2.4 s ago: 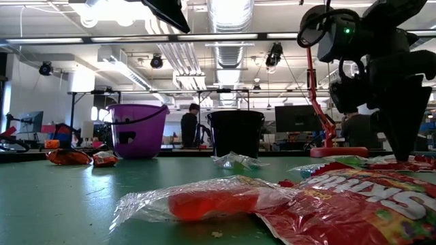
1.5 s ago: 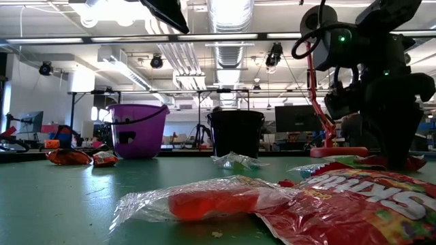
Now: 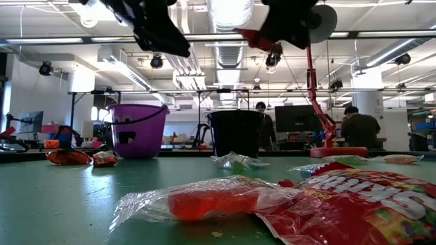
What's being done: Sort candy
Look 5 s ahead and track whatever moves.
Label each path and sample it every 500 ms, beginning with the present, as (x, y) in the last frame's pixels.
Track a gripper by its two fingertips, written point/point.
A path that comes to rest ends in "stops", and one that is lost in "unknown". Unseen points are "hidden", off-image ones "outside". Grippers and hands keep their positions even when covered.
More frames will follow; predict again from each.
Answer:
red candy packet: (259, 39) (237, 38) (219, 37) (218, 32) (219, 32) (221, 33) (207, 51) (184, 79) (167, 91) (155, 93) (143, 95)
robot's left gripper: (189, 54)/(189, 47) (199, 43)/(201, 30) (202, 36)/(204, 23) (203, 32)/(205, 18) (214, 39)/(218, 27) (218, 33)/(218, 33) (214, 40)/(214, 40) (184, 76)/(184, 76) (165, 92)/(165, 92) (150, 80)/(150, 80) (142, 92)/(142, 92)
robot's right gripper: (258, 45)/(258, 45) (224, 37)/(225, 38) (222, 39)/(223, 39) (222, 36)/(222, 36) (221, 35)/(222, 35) (222, 35)/(222, 36) (220, 31)/(224, 38) (232, 38)/(237, 45) (236, 55)/(241, 59) (242, 66)/(247, 68) (245, 70)/(249, 71)

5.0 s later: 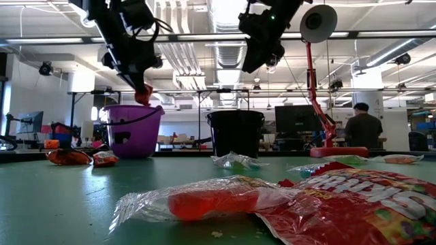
blue candy in clear wrapper: (248, 163) (248, 163) (248, 163) (248, 163) (248, 163) (248, 163) (248, 161) (259, 135) (286, 74) (389, 18) hidden
robot's left gripper: (142, 92)/(142, 92) (138, 92)/(143, 93) (143, 59)/(146, 56) (123, 41)/(125, 36) (117, 29)/(117, 24) (115, 25)/(114, 20) stops
robot's right gripper: (245, 70)/(249, 71) (252, 74)/(256, 75) (252, 73)/(256, 78) (243, 80)/(249, 87) (239, 127)/(252, 131) (238, 149)/(251, 152) (243, 160)/(250, 161) (244, 138)/(244, 138) (275, 69)/(275, 69) (400, 8)/(400, 9) outside

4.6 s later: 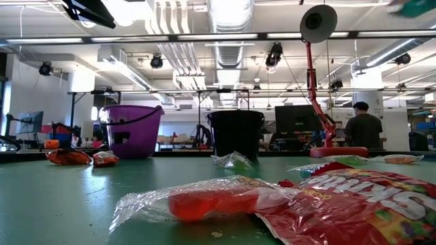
robot's left gripper: (114, 26)/(114, 21) (114, 27)/(113, 21) (114, 25)/(112, 19) (108, 26)/(105, 19) (85, 13)/(77, 0) (88, 13)/outside (58, 41)/(43, 20) (16, 105)/outside outside outside outside

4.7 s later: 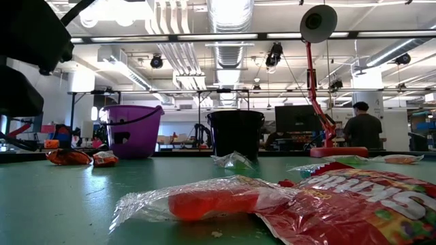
green candy in clear wrapper: hidden (2, 67) (59, 36) hidden hidden hidden (177, 3) (178, 2) (183, 3) (185, 4) (188, 6)
robot's left gripper: outside outside (83, 28)/(83, 28) outside outside outside outside outside outside stops
robot's right gripper: outside outside outside/(420, 4) outside/(325, 4) outside/(242, 1) outside (193, 11)/(199, 17) (187, 6)/(193, 14) (186, 6)/(192, 14) (184, 3)/(193, 15) (185, 6)/(189, 12)

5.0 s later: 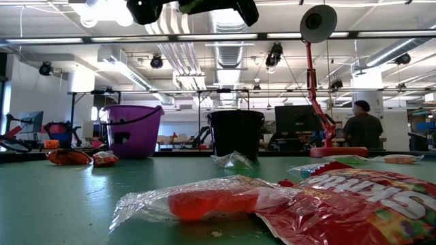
green candy in clear wrapper: (188, 6) (190, 4) (220, 3) (313, 16) hidden hidden hidden hidden hidden hidden hidden
robot's left gripper: outside outside (173, 1)/outside (168, 20)/(169, 15) (169, 20)/(169, 15) (169, 20)/(169, 15) (169, 20)/(169, 15) (169, 20)/(169, 15) (169, 20)/(169, 15) (164, 25)/(164, 21) (136, 62)/(135, 62)
robot's right gripper: (185, 6)/(189, 12) (186, 0)/(187, 1) (220, 3)/(221, 3) (314, 14)/(315, 14) outside outside outside outside outside outside outside/(410, 2)

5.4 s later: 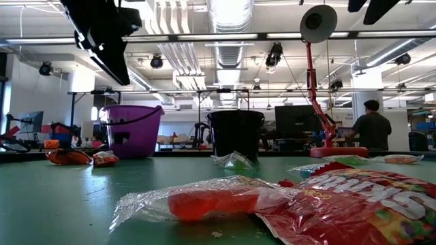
orange and white candy packet: (105, 159) (105, 159) (105, 159) (105, 159) (106, 159) (117, 150) (171, 103) (190, 103) (209, 104) (228, 104) hidden
robot's left gripper: (125, 84)/(128, 84) (108, 99)/(117, 98) (100, 128)/(115, 127) (97, 151)/(113, 151) (94, 165)/(107, 167) (114, 153)/(115, 153) (169, 106)/(169, 106) (204, 77)/(204, 77) (215, 91)/(215, 91) (230, 105)/(230, 104) (221, 109)/(223, 107)
robot's right gripper: (355, 12)/(367, 23) (323, 38)/(329, 43) (311, 50)/(311, 53) (312, 51)/(311, 53) (316, 50)/(313, 53) (308, 49)/(308, 52) (303, 47)/(310, 52) (301, 47)/(312, 53) (296, 49)/(306, 54) (290, 57)/(299, 60) (298, 60)/(307, 61)

